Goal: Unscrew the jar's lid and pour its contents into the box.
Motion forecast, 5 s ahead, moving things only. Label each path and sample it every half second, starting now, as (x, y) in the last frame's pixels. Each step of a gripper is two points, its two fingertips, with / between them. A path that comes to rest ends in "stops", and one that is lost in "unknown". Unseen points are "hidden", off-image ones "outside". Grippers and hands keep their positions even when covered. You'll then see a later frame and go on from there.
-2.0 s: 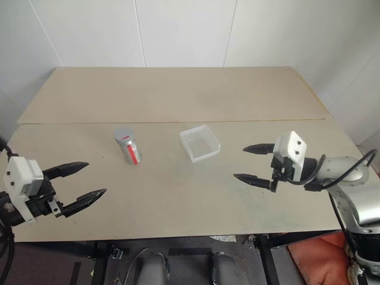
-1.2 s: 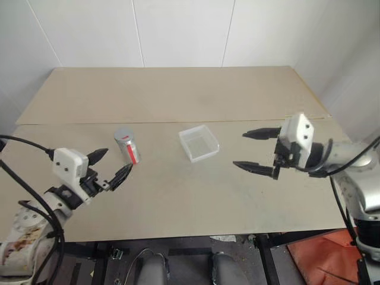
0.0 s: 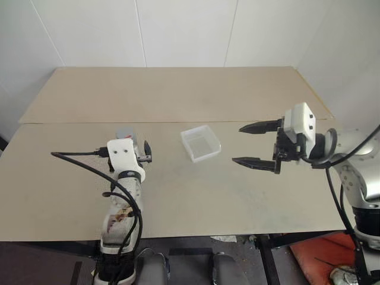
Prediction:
silver jar with red stripe: (129, 148) (132, 147) (134, 146) (143, 143) (159, 141) (170, 142) (174, 143) (176, 143) (176, 148) (176, 154) (175, 156)
gray lid with red mark: (124, 134) (127, 133) (130, 132) (139, 127) (155, 123) (167, 124) (171, 124) (174, 125) (175, 130) (176, 135) (175, 137)
left gripper: (117, 141)/(145, 140) (119, 137)/(146, 135) (123, 136)/(142, 134) (136, 131)/(151, 135) (159, 126)/(169, 139) (171, 126)/(179, 142) (175, 126)/(181, 143) (178, 126)/(183, 144) (179, 131)/(183, 150) (181, 136)/(183, 157) (180, 138)/(182, 160)
right gripper: (239, 130)/(232, 159) (240, 129)/(232, 158) (240, 128)/(233, 158) (224, 118)/(214, 148) (196, 102)/(183, 130) (179, 101)/(167, 128) (172, 106)/(160, 133) (166, 109)/(155, 135) (163, 115)/(160, 142) (159, 122)/(165, 149) (158, 121)/(170, 154)

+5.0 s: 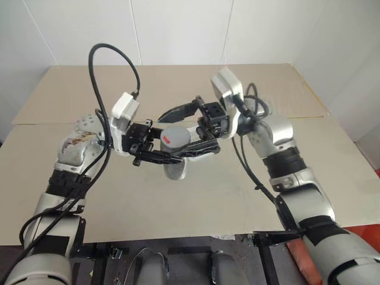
silver jar with red stripe: (175, 156) (168, 149) (166, 145) (160, 145) (158, 147) (166, 145) stops
gray lid with red mark: (175, 137) (167, 131) (163, 127) (158, 127) (155, 128) (163, 127) stops
left gripper: (180, 138)/(182, 160) (170, 132)/(176, 150) (167, 129)/(173, 146) (162, 129)/(168, 146) (161, 131)/(167, 148) (168, 129)/(174, 147) stops
right gripper: (158, 121)/(170, 154) (161, 110)/(154, 140) (156, 108)/(142, 133) (173, 109)/(160, 134) (195, 105)/(183, 127) (166, 108)/(155, 136) (160, 110)/(148, 136) (173, 110)/(162, 138) (186, 110)/(176, 140) (168, 110)/(158, 140) (156, 110)/(143, 138)

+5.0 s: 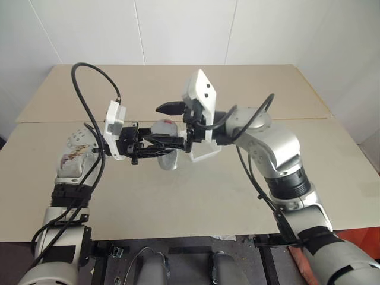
silver jar with red stripe: (166, 147) (166, 147) (164, 150) (166, 150) (166, 150) (167, 150) (168, 142) (170, 129) (172, 115) (185, 105) (198, 105)
gray lid with red mark: (164, 129) (164, 129) (161, 132) (163, 132) (164, 132) (164, 132) (182, 141) (212, 155) (242, 170) (244, 172) (247, 173)
left gripper: (169, 131)/(175, 149) (169, 131)/(175, 149) (166, 134)/(172, 152) (168, 134)/(174, 152) (169, 134)/(174, 152) (169, 134)/(175, 153) (169, 127)/(177, 145) (170, 114)/(180, 132) (170, 101)/(184, 118) (188, 96)/(194, 110) (203, 101)/(209, 110)
right gripper: (156, 110)/(143, 138) (170, 111)/(159, 140) (193, 105)/(179, 129) (180, 106)/(169, 136) (170, 112)/(160, 138) (159, 118)/(151, 139) (177, 128)/(167, 146) (210, 141)/(197, 157) (243, 154)/(227, 167) (235, 138)/(219, 154) (230, 134)/(215, 152)

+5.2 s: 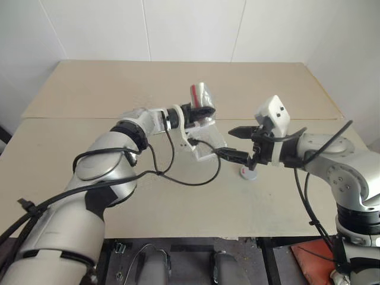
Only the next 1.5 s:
silver jar with red stripe: (204, 106) (165, 107) (146, 132) (145, 140)
left gripper: (209, 103)/(216, 110) (161, 97)/(172, 109) (140, 123)/(157, 127) (135, 139)/(155, 151)

